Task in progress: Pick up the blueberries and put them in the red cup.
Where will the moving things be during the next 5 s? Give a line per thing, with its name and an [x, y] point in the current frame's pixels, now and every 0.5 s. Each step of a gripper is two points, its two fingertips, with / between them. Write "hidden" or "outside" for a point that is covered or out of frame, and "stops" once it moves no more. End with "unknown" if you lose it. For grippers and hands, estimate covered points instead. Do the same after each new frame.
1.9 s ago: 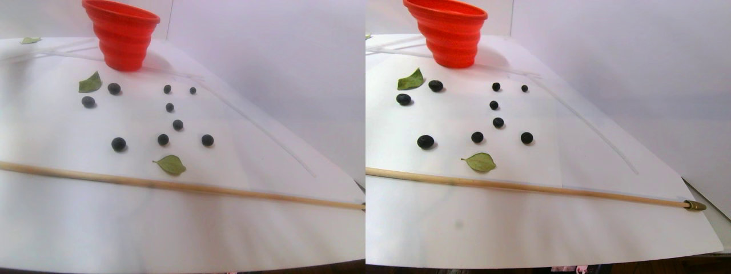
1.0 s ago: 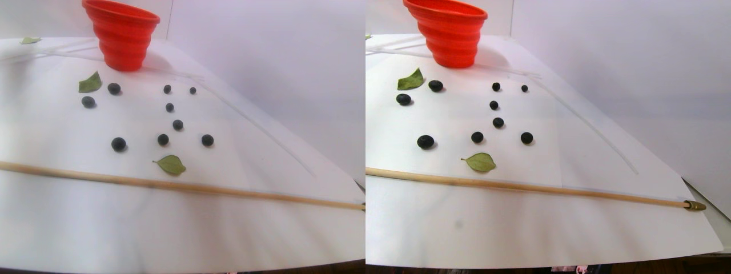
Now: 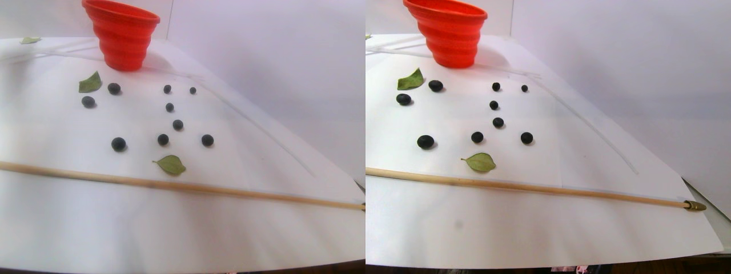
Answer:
black gripper with pink fingertips: outside outside outside outside outside outside outside [113, 67]/[143, 71] [108, 92]/[139, 95] [103, 106]/[134, 110] [106, 119]/[135, 123]

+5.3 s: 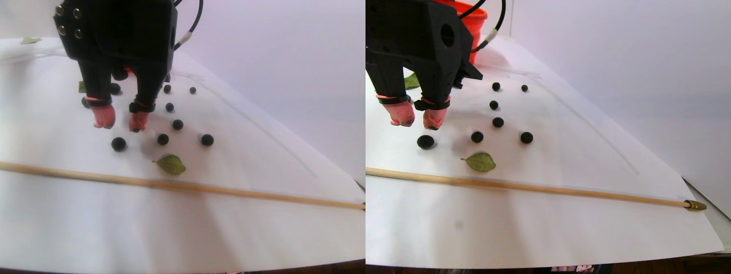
blueberry: [119, 144] [119, 144] [119, 144] [119, 144] [119, 144] [118, 144] [122, 140] [126, 120] [120, 105] [116, 85] [113, 63]
black gripper with pink fingertips: [107, 127]/[136, 130] [101, 138]/[130, 140] [102, 143]/[130, 146] [103, 145]/[131, 147] [106, 147]/[130, 149] [107, 148]/[128, 150] [113, 143]/[131, 144] [116, 121]/[135, 123] [110, 106]/[130, 110] [106, 86]/[127, 89] [103, 64]/[124, 67]

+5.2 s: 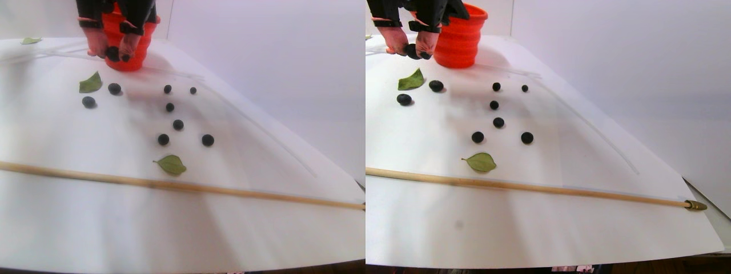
blueberry: [112, 54] [113, 34] [115, 20] [117, 11] [117, 5] [118, 7] hidden hidden hidden hidden hidden
black gripper with pink fingertips: [102, 55]/[123, 58] [103, 35]/[124, 39] [105, 20]/[125, 24] [108, 11]/[127, 16] [108, 4]/[127, 8] [107, 0]/[128, 5] [103, 0]/[128, 5] outside [79, 0]/[113, 2] [72, 12]/[107, 16] [65, 37]/[101, 43]

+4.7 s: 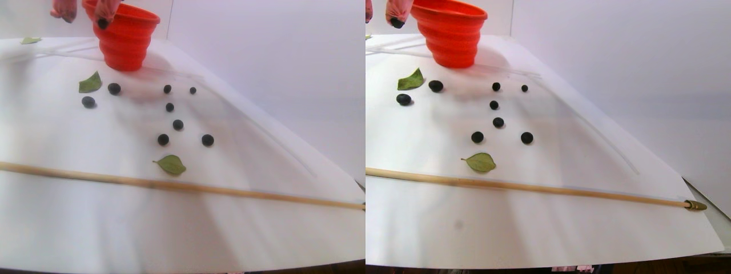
black gripper with pink fingertips: [67, 21]/[103, 26] [63, 48]/[99, 54] [65, 71]/[100, 76] [69, 88]/[104, 91] [73, 99]/[106, 101] [75, 95]/[106, 96] [74, 97]/[103, 98] [74, 103]/[102, 104] [72, 105]/[100, 106] [75, 103]/[102, 103] [75, 98]/[101, 98]

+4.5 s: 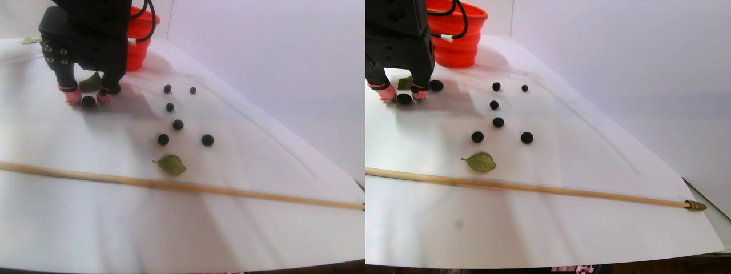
blueberry: [89, 103] [88, 97] [88, 92] [87, 87] [88, 81] [86, 68] [81, 53] [81, 37] [90, 17] [96, 6] hidden
black gripper with pink fingertips: [75, 103]/[102, 103] [75, 98]/[101, 98] [75, 93]/[100, 93] [75, 88]/[99, 88] [74, 83]/[101, 84] [73, 68]/[98, 71] [69, 52]/[94, 56] [68, 36]/[94, 41] [79, 17]/[103, 22] [85, 6]/[108, 12] [90, 2]/[113, 6]

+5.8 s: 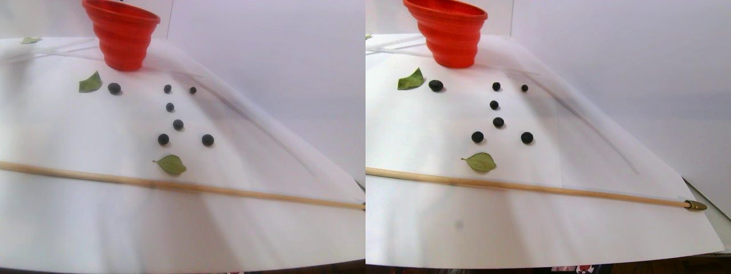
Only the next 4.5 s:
black gripper with pink fingertips: [98, 0]/[122, 0] [91, 0]/[119, 1] [87, 0]/[118, 1] outside [71, 18]/[107, 23] [82, 51]/[119, 55] [93, 84]/[130, 87] [99, 100]/[134, 102] [100, 94]/[132, 96] [100, 87]/[130, 90]

